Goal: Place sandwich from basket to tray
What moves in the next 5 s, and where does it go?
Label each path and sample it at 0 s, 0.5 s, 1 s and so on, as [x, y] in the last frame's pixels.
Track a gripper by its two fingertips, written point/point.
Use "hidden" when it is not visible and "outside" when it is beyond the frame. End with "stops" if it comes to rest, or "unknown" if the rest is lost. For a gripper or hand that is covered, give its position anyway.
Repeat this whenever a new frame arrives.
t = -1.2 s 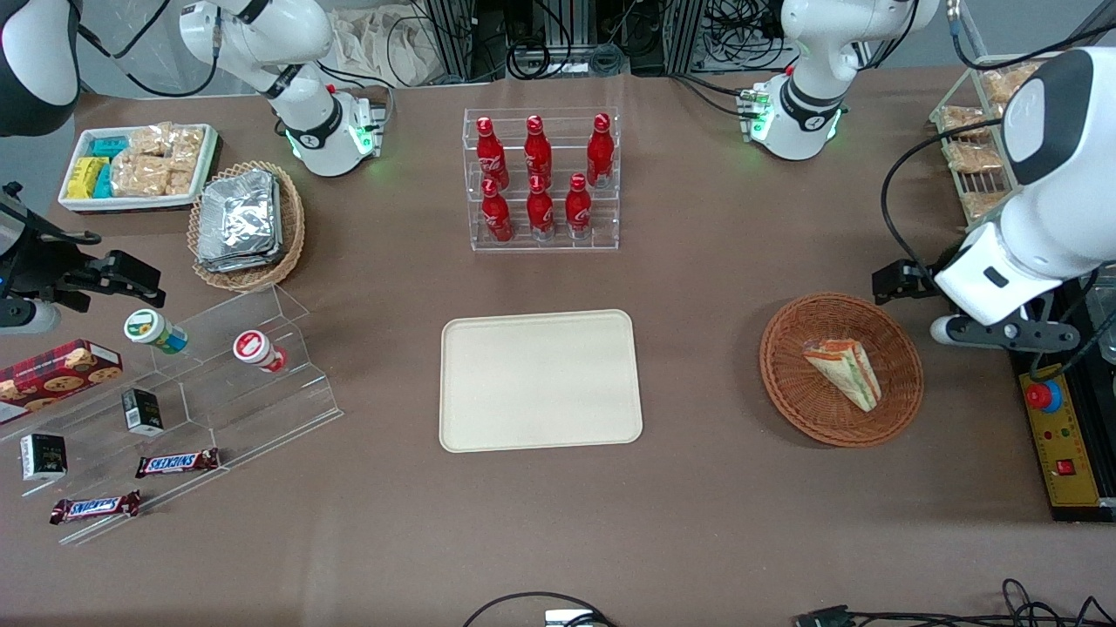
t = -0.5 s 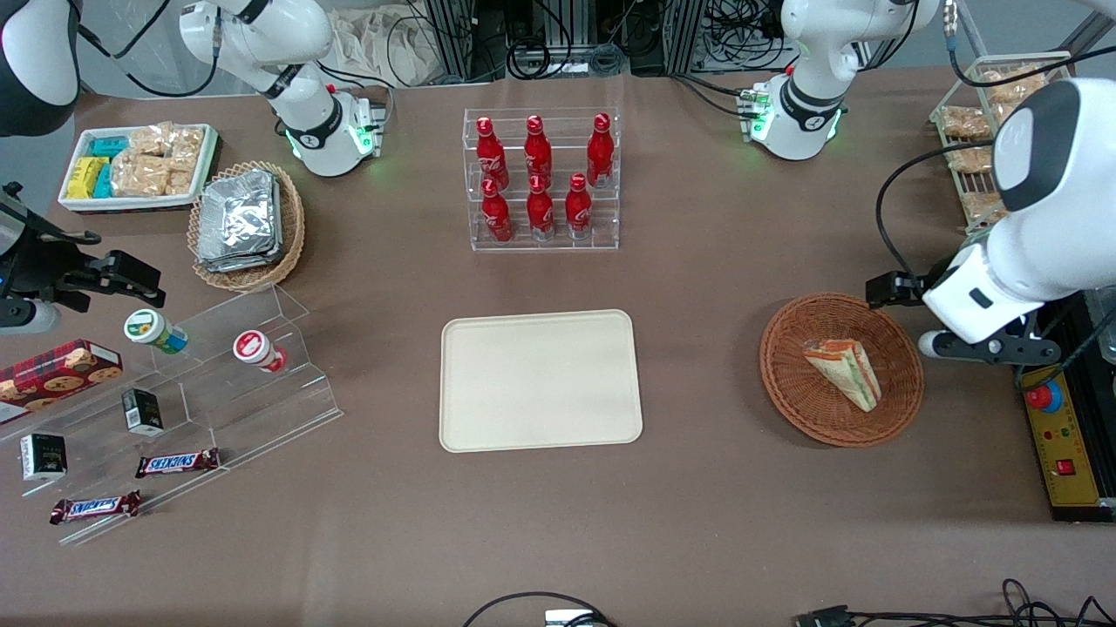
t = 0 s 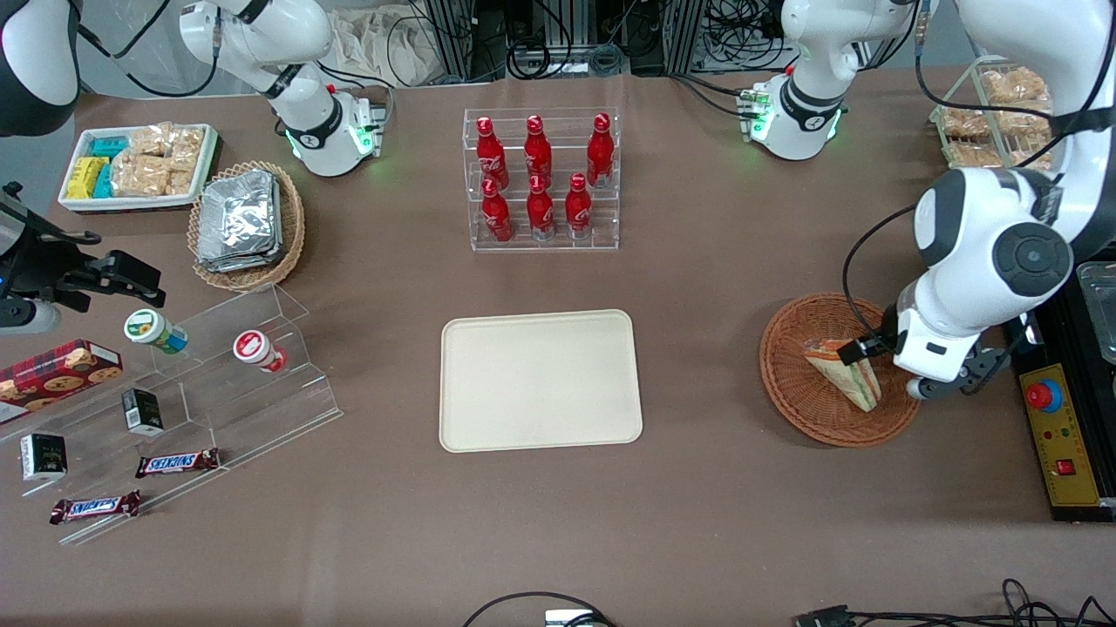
wrapped triangular sandwich: [844, 371] [844, 371] [844, 371] [849, 373] [873, 376] [875, 371] [745, 378] hidden hidden [600, 390] [600, 390]
gripper: [849, 360]/[897, 338] [845, 373]/[879, 343] [835, 376]/[863, 342] [841, 378]/[853, 363] [873, 376]/[880, 367] [893, 364]/[904, 357] [710, 368]/[723, 367] [614, 386]/[625, 385] [595, 379]/[614, 378] [601, 390]/[652, 384] [701, 355]/[758, 343]

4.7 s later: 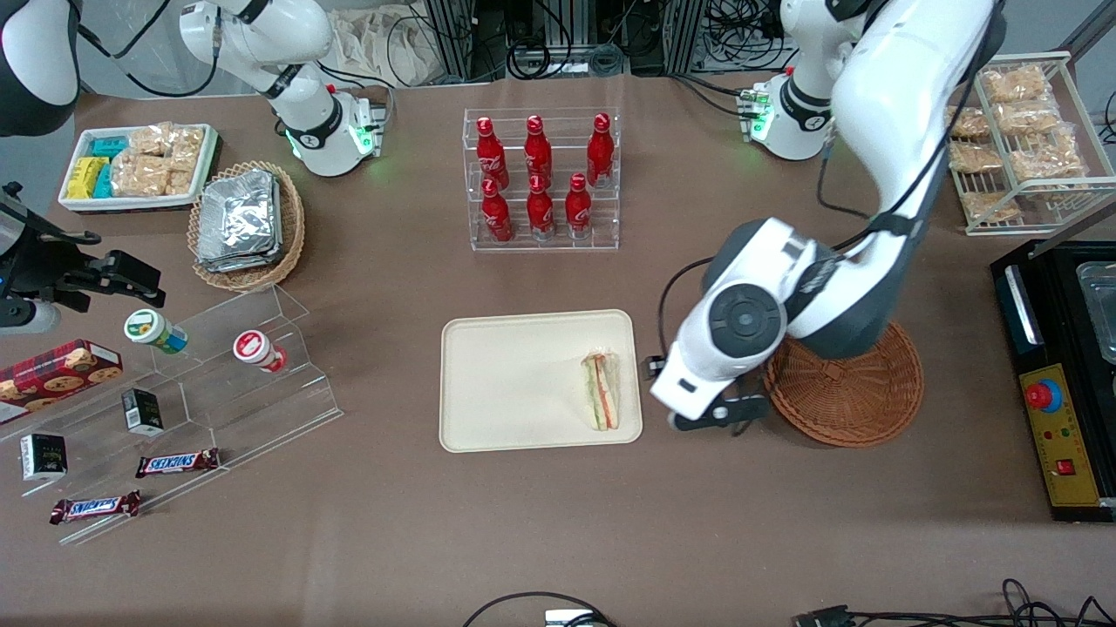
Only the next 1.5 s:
gripper: [663, 373]/[718, 363] [731, 328]/[790, 317] [818, 312]/[882, 302] [881, 301]/[948, 297]

